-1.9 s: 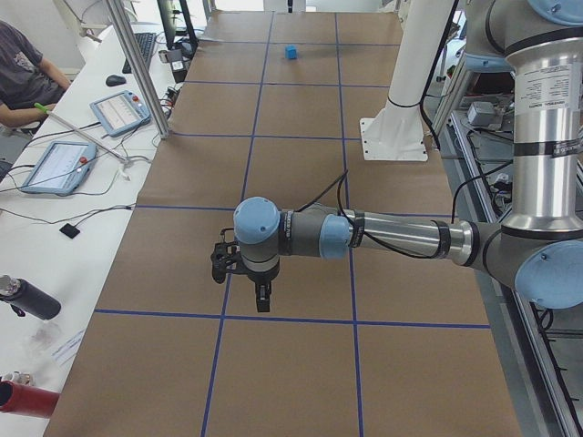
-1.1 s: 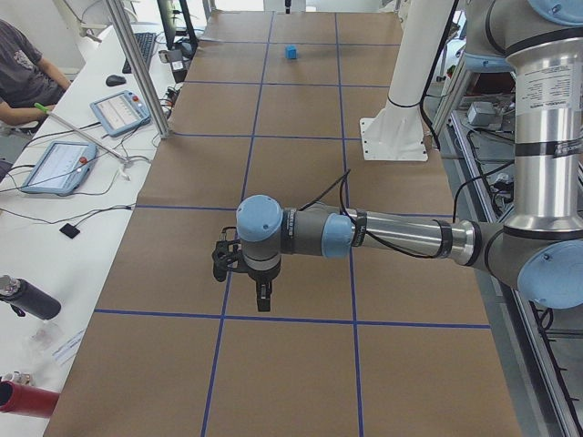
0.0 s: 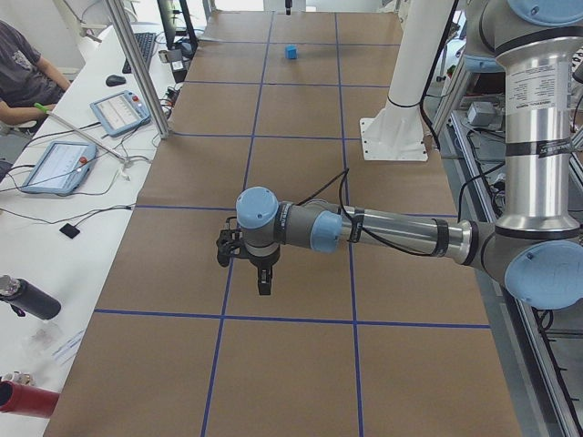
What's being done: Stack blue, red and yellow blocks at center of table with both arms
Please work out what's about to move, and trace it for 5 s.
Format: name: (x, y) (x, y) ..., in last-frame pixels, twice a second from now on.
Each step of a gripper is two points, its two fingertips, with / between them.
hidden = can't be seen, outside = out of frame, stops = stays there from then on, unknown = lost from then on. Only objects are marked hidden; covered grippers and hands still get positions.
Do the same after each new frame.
blue block: (291, 52) (291, 52) (291, 52) (291, 52) (290, 52) (290, 52) (290, 53) (285, 70) (280, 90) (276, 108) (277, 118)
robot's left gripper: (266, 289)/(268, 259) (271, 264)/(275, 237) (273, 260)/(276, 233) (273, 259)/(276, 232) (273, 259)/(276, 232) (273, 259)/(276, 232) (273, 258)/(277, 232) (275, 255)/(278, 228) (279, 247)/(281, 221) stops
robot's right gripper: (289, 17)/(291, 10) (291, 22)/(291, 15) (292, 41)/(291, 33) (292, 49)/(289, 42) (294, 53)/(288, 44) (295, 55)/(290, 47) (294, 55)/(290, 51) (285, 58)/(283, 54) (277, 84)/(278, 80) (276, 115)/(278, 110) (277, 128)/(279, 122)

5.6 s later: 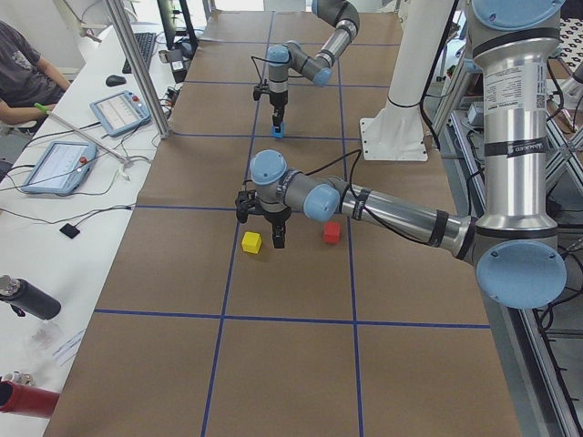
robot's left gripper: (281, 245)/(282, 219) (281, 245)/(282, 219) (281, 245)/(282, 219) (281, 245)/(282, 219) (281, 244)/(282, 218) (283, 237)/(282, 211) (310, 224)/(308, 202) (330, 229)/(330, 209) (330, 235)/(332, 214) (332, 240)/(334, 220) (331, 241)/(334, 221)
robot's right gripper: (278, 133)/(280, 127) (280, 135)/(281, 128) (281, 135)/(282, 129) (281, 136)/(282, 129) (282, 137)/(282, 129) (281, 137)/(281, 125) (279, 119)/(280, 109) (283, 106)/(285, 97) stops

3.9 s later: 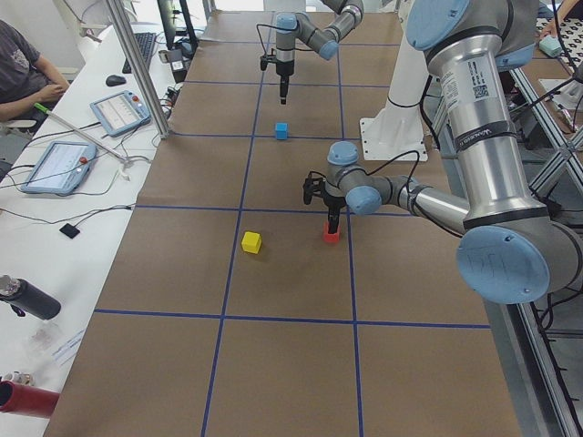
red block: (332, 232) (332, 232) (332, 232) (331, 230) (323, 200) (314, 169) (305, 140) (287, 119) (281, 116) stops
robot's left gripper: (330, 233)/(331, 213) (332, 239)/(333, 218) (332, 242)/(334, 221) (331, 241)/(333, 222) (335, 229)/(336, 217) (326, 194)/(327, 181) (304, 144)/(305, 134) (286, 121)/(287, 113) (281, 124)/(283, 116) stops
robot's right gripper: (283, 105)/(285, 96) (283, 105)/(284, 96) (282, 105)/(284, 95) (283, 103)/(285, 94) (283, 102)/(285, 93) (284, 88)/(285, 79) (282, 69)/(282, 60) (282, 61)/(283, 52) stops

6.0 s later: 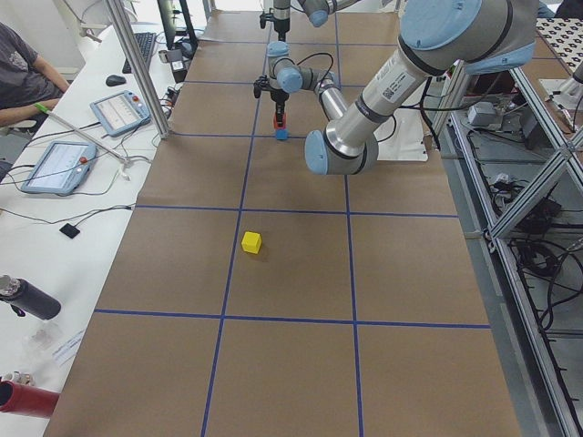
robot's left gripper: (280, 127)/(282, 120) (280, 128)/(281, 120) (280, 128)/(281, 121) (281, 128)/(282, 121) (280, 129)/(282, 116) (280, 125)/(283, 111) (268, 163)/(276, 147) (239, 230)/(252, 211) (237, 249)/(251, 230) (240, 250)/(252, 230) (243, 251)/(251, 230)

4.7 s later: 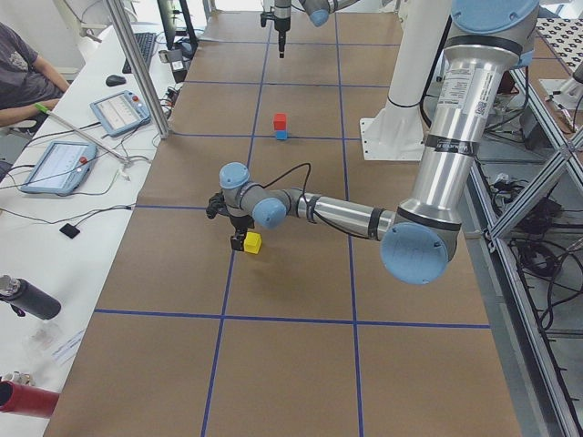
yellow block: (251, 242) (251, 242) (251, 236) (251, 228) (254, 211) (269, 164) (284, 118) (284, 110) (281, 109) stops
robot's left gripper: (241, 250)/(251, 230) (244, 251)/(252, 230) (249, 250)/(258, 230) (250, 247)/(257, 231) (248, 216)/(252, 205) (268, 154)/(268, 143) (287, 120)/(287, 111) (283, 113)/(283, 106) (281, 115)/(282, 108) stops
robot's right gripper: (282, 59)/(283, 51) (282, 59)/(283, 51) (282, 59)/(283, 50) (282, 59)/(283, 50) (282, 58)/(283, 50) (282, 50)/(282, 41) (285, 40)/(284, 32) stops

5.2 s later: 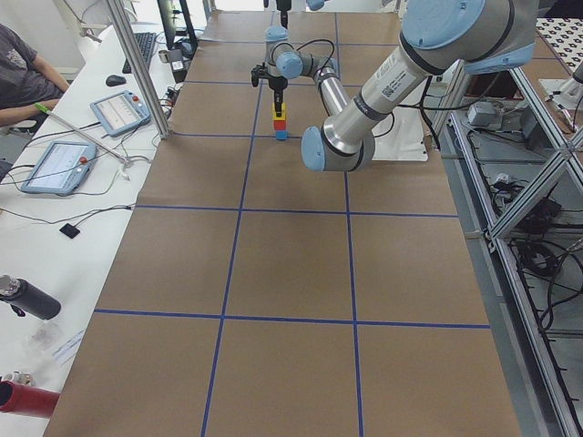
robot's left gripper: (279, 118)/(279, 110) (279, 118)/(280, 110) (279, 118)/(280, 110) (279, 118)/(280, 110) (279, 119)/(280, 106) (284, 118)/(286, 104) (281, 164)/(287, 147) (248, 233)/(261, 210) (245, 262)/(257, 236) (251, 278)/(260, 250) (251, 293)/(261, 262)
robot's right gripper: (285, 39)/(285, 31) (285, 39)/(285, 31) (285, 39)/(285, 31) (285, 39)/(284, 31) (285, 39)/(284, 31) (285, 38)/(284, 30) (283, 28)/(283, 21) (287, 18)/(287, 12) stops

